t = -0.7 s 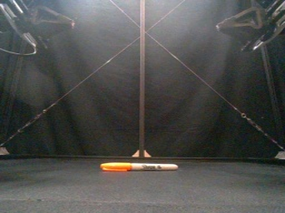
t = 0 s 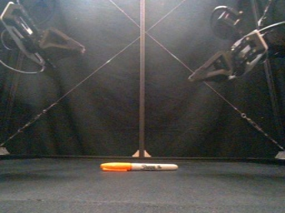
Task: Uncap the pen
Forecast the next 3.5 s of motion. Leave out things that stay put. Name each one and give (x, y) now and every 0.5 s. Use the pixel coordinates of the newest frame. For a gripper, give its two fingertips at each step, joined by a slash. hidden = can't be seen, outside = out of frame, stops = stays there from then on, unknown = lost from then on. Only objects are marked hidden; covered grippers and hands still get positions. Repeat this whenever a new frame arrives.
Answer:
orange-capped Sharpie marker: (138, 167) (138, 167) (138, 167) (139, 167) (138, 144) (136, 122) (137, 122) (139, 122)
robot's left gripper: (75, 53)/(74, 53) (77, 67)/(73, 61) (77, 67)/(73, 62) (78, 69)/(73, 62) (100, 88)/(92, 75) (110, 109)/(106, 99) (109, 112)/(107, 106) (108, 111)/(106, 107)
robot's right gripper: (188, 80)/(187, 81) (166, 120)/(160, 122) (164, 150)/(159, 149) (165, 155)/(162, 154) (157, 116)/(156, 118) (158, 112)/(157, 114) (158, 112)/(157, 114) (164, 112)/(162, 114)

